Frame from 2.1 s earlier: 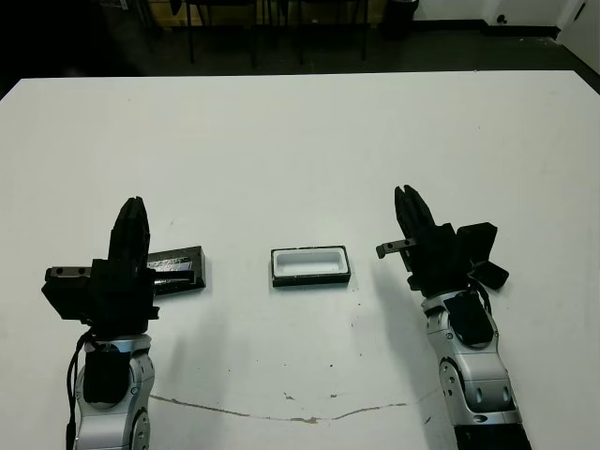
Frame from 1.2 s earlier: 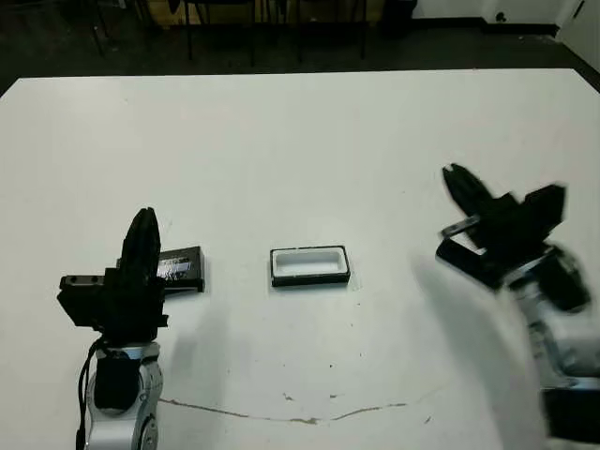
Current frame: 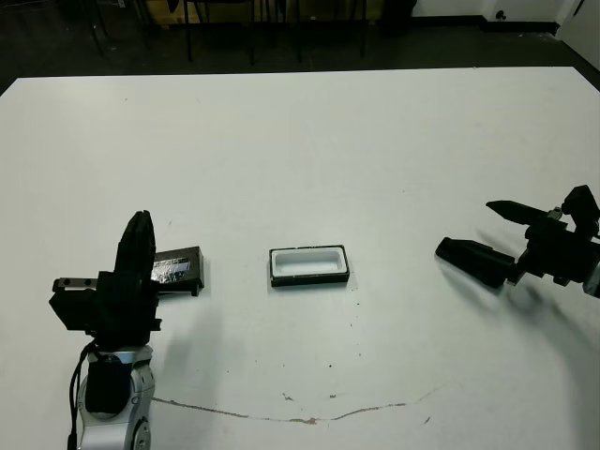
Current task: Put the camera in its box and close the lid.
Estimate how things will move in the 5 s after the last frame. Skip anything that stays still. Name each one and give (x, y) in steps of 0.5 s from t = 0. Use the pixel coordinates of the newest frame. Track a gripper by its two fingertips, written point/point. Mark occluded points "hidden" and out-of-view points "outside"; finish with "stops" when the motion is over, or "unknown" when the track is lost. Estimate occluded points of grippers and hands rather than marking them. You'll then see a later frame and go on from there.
black stick camera: (472, 262) (472, 265) (472, 269) (475, 267) (481, 264) (484, 262) (471, 251) (433, 224) (365, 237) (352, 246) (346, 200)
left gripper: (140, 211)/(147, 210) (138, 212)/(145, 211) (139, 213)/(146, 212) (140, 213)/(147, 212) (140, 214)/(147, 213) (139, 214)/(147, 213) (142, 215)/(149, 214) (149, 217)/(157, 216) (152, 219)/(159, 218) stops
right gripper: (451, 240)/(486, 204) (455, 255)/(487, 220) (454, 268)/(488, 234) (457, 269)/(491, 237) (470, 269)/(492, 245) (491, 277)/(497, 261) (481, 267)/(485, 251) (444, 238)/(448, 220) (382, 241)/(377, 220) (369, 246)/(365, 226) (365, 205)/(364, 185)

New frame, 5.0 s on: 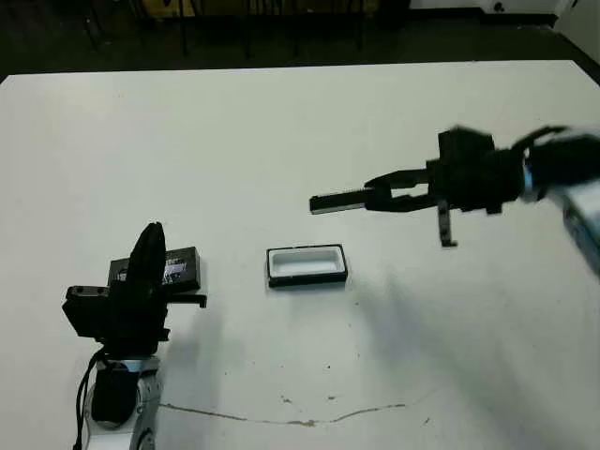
black stick camera: (346, 200) (330, 217) (328, 215) (332, 207) (329, 218) (326, 233) (325, 238) (322, 242) (325, 245) (328, 250) (330, 253)
right gripper: (365, 205)/(364, 185) (351, 223)/(347, 199) (350, 221)/(343, 197) (352, 211)/(344, 188) (347, 220)/(339, 198) (344, 232)/(337, 212) (342, 237)/(335, 217) (337, 240)/(329, 222) (339, 244)/(331, 226) (342, 248)/(334, 230) (342, 251)/(335, 234)

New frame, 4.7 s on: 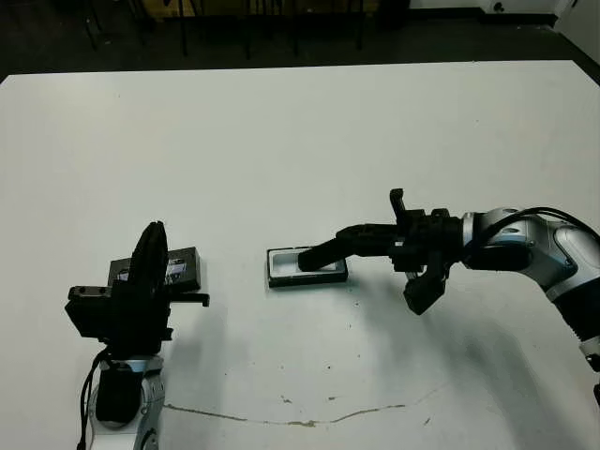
black stick camera: (330, 252) (330, 253) (313, 257) (307, 258) stops
right gripper: (343, 250)/(336, 233) (341, 252)/(334, 235) (322, 257)/(314, 241) (316, 258)/(307, 243) (311, 260)/(303, 246) (306, 262)/(302, 247) (302, 273)/(287, 232) (307, 231)/(306, 178) (312, 190)/(324, 125) (311, 182)/(325, 127) (307, 195)/(314, 166)

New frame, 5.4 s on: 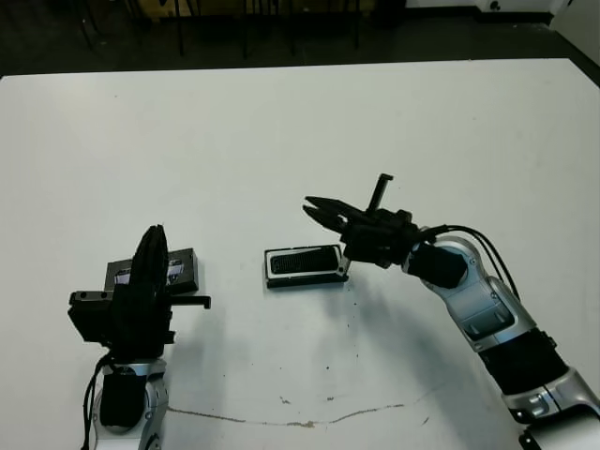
left gripper: (153, 226)/(161, 225) (155, 225)/(163, 224) (156, 225)/(164, 224) (157, 226)/(165, 225) (155, 225)/(163, 224) (149, 223)/(157, 222) (89, 200)/(98, 200) (115, 202)/(126, 227) (141, 204)/(154, 254) (161, 215)/(169, 276) (167, 229)/(172, 289)
right gripper: (303, 206)/(305, 197) (312, 231)/(314, 222) (315, 247)/(318, 238) (316, 251)/(318, 242) (324, 243)/(327, 235) (367, 200)/(373, 191) (418, 195)/(425, 190) (417, 200)/(423, 196) (416, 205)/(422, 201) (416, 207)/(423, 203) (421, 206)/(427, 202)

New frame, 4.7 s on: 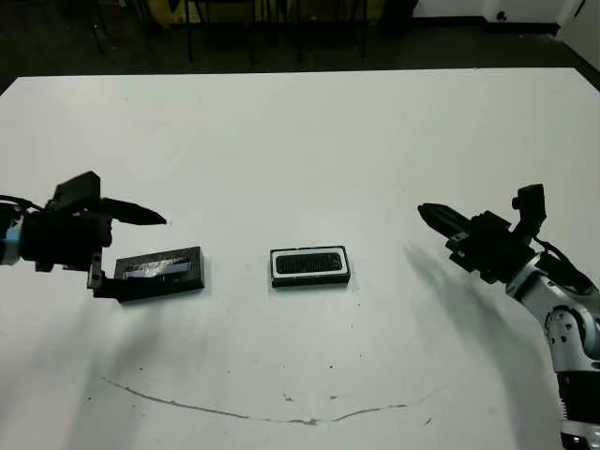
glossy black box lid: (158, 274) (158, 274) (158, 274) (158, 274) (158, 274) (170, 272) (194, 261) (220, 248) (247, 236) (259, 241) (268, 253)
left gripper: (167, 222)/(172, 284) (167, 233)/(172, 292) (161, 247)/(164, 305) (154, 254)/(157, 312) (148, 253)/(154, 306) (153, 261)/(163, 298) (175, 253)/(186, 286) (201, 241)/(212, 274) (226, 228)/(238, 262) (240, 236)/(249, 269) (248, 246)/(257, 278)
right gripper: (417, 207)/(424, 203) (424, 204)/(429, 201) (423, 204)/(429, 201) (423, 203)/(430, 199) (423, 205)/(430, 202) (422, 209)/(429, 205) (415, 211)/(421, 207) (407, 212)/(413, 209) (398, 214)/(404, 210) stops

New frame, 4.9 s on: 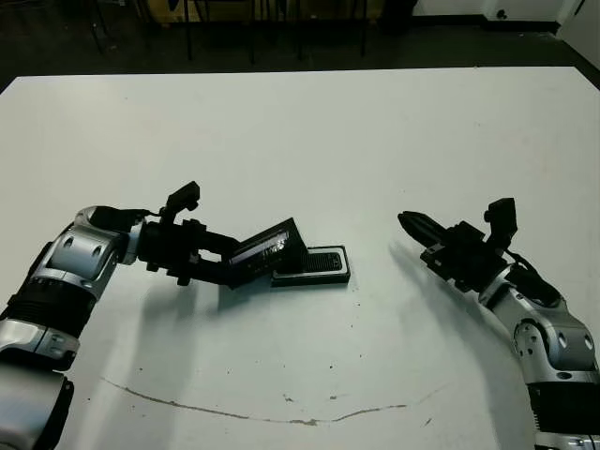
glossy black box lid: (265, 252) (277, 256) (285, 258) (297, 257) (309, 261) (318, 265) (315, 265) (313, 265) stops
left gripper: (246, 246)/(255, 278) (257, 249)/(266, 282) (267, 249)/(274, 283) (278, 247)/(285, 281) (291, 248)/(296, 282) (301, 249)/(306, 285) (303, 247)/(305, 292) (305, 246)/(305, 299) (276, 246)/(277, 304) (253, 236)/(259, 288) (252, 212)/(267, 241)

